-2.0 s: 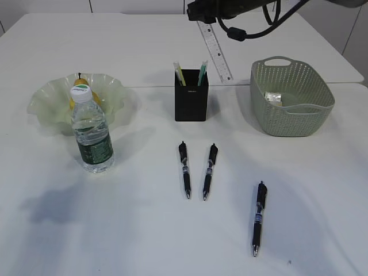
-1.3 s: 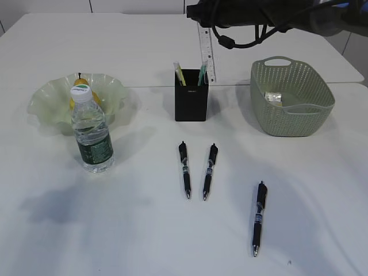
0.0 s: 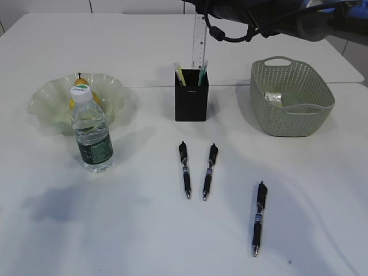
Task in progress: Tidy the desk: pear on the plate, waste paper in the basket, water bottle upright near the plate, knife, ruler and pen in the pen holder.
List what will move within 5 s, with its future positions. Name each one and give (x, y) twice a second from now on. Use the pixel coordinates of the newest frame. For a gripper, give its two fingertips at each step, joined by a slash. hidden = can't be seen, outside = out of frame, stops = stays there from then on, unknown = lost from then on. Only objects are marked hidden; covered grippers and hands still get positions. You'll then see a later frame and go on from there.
clear plastic ruler: (200, 37) (193, 48) (194, 64) (194, 76) (190, 81) (187, 83) stops
robot's right gripper: outside/(206, 0) (187, 10)/(199, 12) (189, 25)/(201, 26) (188, 41)/(200, 42) (185, 42)/(201, 43) (179, 36)/(195, 37) (172, 14)/(189, 15) (162, 1)/(180, 3) (205, 44)/(224, 43) (227, 50)/(249, 47) (253, 128)/(275, 123)

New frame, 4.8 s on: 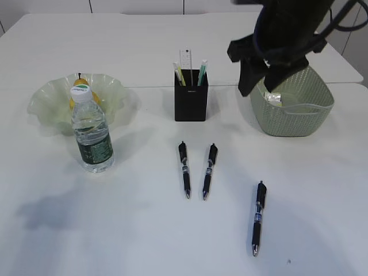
black click pen: (210, 171) (210, 171) (210, 171) (210, 171) (210, 171) (210, 171) (210, 171) (210, 171) (213, 173) (226, 174) (248, 160)
robot's right gripper: (242, 93)/(264, 89) (245, 142)/(270, 143) (220, 118)/(241, 123) (202, 134)/(221, 137) (204, 150)/(222, 154) (204, 161)/(222, 164) (203, 161)/(221, 164) (207, 162)/(217, 163) (210, 162)/(215, 163) (216, 162)/(221, 161) (225, 125)/(231, 124)

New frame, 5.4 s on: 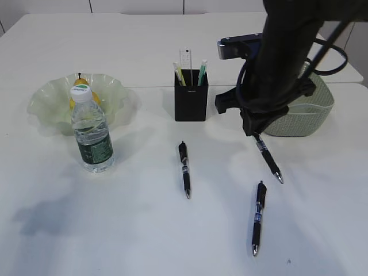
black click pen: (264, 151) (277, 132) (236, 80) (209, 46) (199, 42) (200, 50) (199, 59) (191, 78) (187, 90) stops
robot's right gripper: (246, 130)/(252, 129) (271, 124)/(277, 122) (225, 54)/(231, 53) (204, 34)/(209, 33) (195, 24)/(200, 22) (197, 32)/(201, 31) (196, 43)/(200, 42) (190, 58)/(196, 56) (186, 60)/(199, 56) (189, 55)/(202, 50) (192, 60)/(205, 56)

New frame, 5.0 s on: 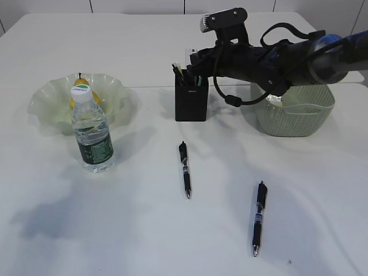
robot's right gripper: (192, 60)/(205, 56) (200, 57)/(214, 53) (215, 46)/(230, 43) (234, 52)/(250, 47) (262, 68)/(279, 61) (286, 98)/(299, 92) (281, 171)/(297, 166) (253, 179)/(277, 185) (257, 188)/(280, 195) (253, 192)/(275, 199) (248, 193)/(270, 199)

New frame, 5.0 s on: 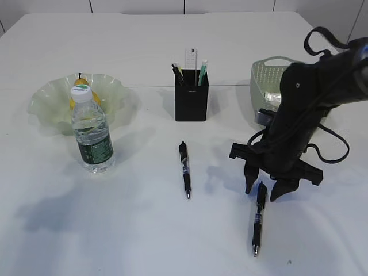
black click pen: (259, 218) (260, 218) (261, 219) (262, 219) (261, 203) (247, 147) (230, 90) (216, 51) (208, 47) (204, 59) (201, 71)
robot's right gripper: (248, 192)/(270, 199) (250, 197)/(272, 203) (253, 197)/(273, 202) (258, 198)/(268, 200) (258, 194)/(265, 196) (240, 130)/(245, 130) (221, 57)/(227, 57) (214, 17)/(220, 17) (209, 26)/(214, 27) (202, 34)/(207, 35) (194, 49)/(202, 50)

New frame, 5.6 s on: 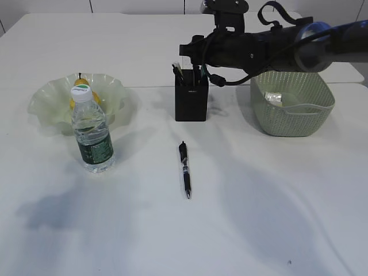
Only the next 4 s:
robot's right gripper: (189, 52)/(206, 52) (200, 50)/(219, 48) (198, 76)/(218, 76) (181, 108)/(201, 108) (170, 119)/(191, 119) (161, 133)/(180, 133) (171, 141)/(189, 140) (173, 154)/(191, 153) (175, 157)/(192, 155)

